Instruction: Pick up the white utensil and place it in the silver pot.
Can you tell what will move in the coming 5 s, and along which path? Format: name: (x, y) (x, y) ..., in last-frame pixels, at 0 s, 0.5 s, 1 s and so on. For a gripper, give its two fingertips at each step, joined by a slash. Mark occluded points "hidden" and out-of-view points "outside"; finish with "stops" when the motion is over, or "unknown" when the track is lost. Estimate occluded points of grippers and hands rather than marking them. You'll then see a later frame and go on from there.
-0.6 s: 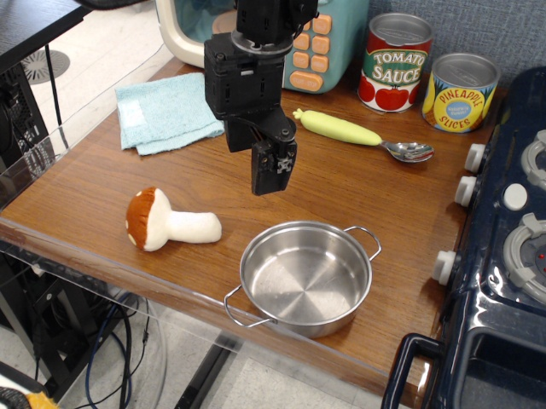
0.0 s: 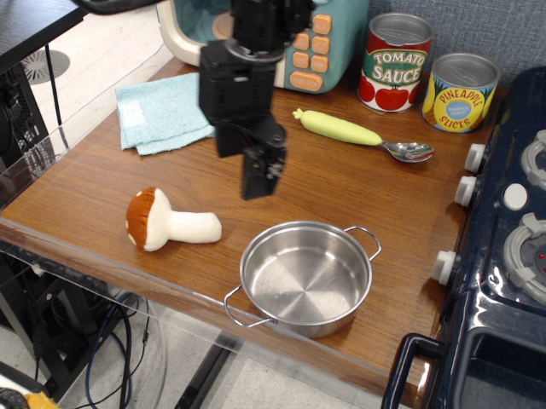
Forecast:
plush mushroom with brown cap: (171, 221) (171, 221) (171, 221) (171, 225) (171, 228) (176, 207) (218, 199) (274, 229) (312, 267) (316, 281) (318, 276)
black robot gripper: (257, 196)/(230, 155) (204, 203)/(175, 165) (151, 210)/(120, 176) (158, 226)/(134, 197) (162, 233)/(146, 212) (166, 208)/(149, 188) (202, 200)/(185, 179) (257, 228)/(242, 208) (296, 269)/(283, 248) (296, 284)/(281, 257) (282, 255)/(260, 210)

